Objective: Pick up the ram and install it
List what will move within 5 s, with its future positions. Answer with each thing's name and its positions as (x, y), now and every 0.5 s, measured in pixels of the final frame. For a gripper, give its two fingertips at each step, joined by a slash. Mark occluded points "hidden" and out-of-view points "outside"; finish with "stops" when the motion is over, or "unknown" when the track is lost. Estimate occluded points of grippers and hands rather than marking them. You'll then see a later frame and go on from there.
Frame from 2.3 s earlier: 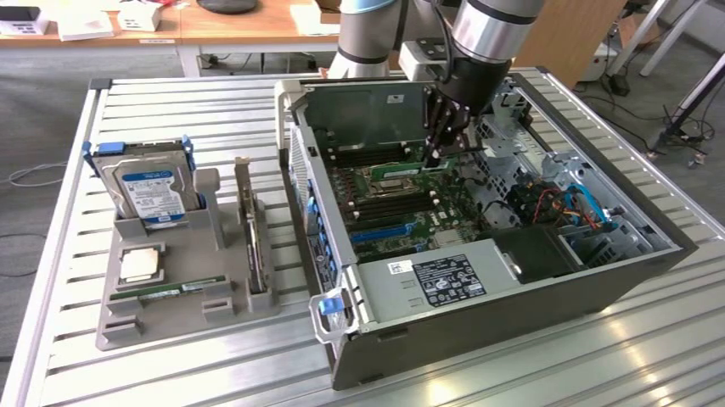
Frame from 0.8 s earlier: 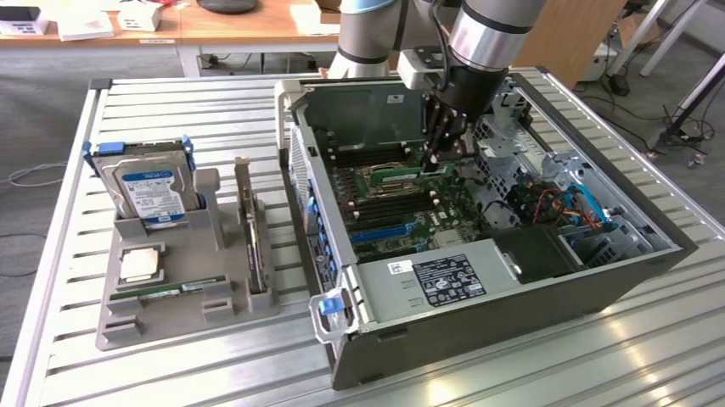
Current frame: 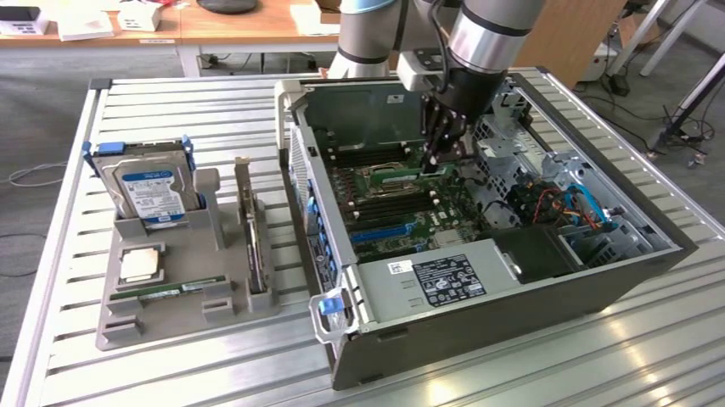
green RAM stick: (411, 174) (410, 177) (410, 179) (409, 183) (408, 185) (408, 187) stops
gripper: (427, 169)/(427, 170) (426, 171)/(426, 172) (425, 174)/(426, 175) (424, 177)/(425, 178) (423, 179)/(424, 180) (422, 182)/(423, 183) stops

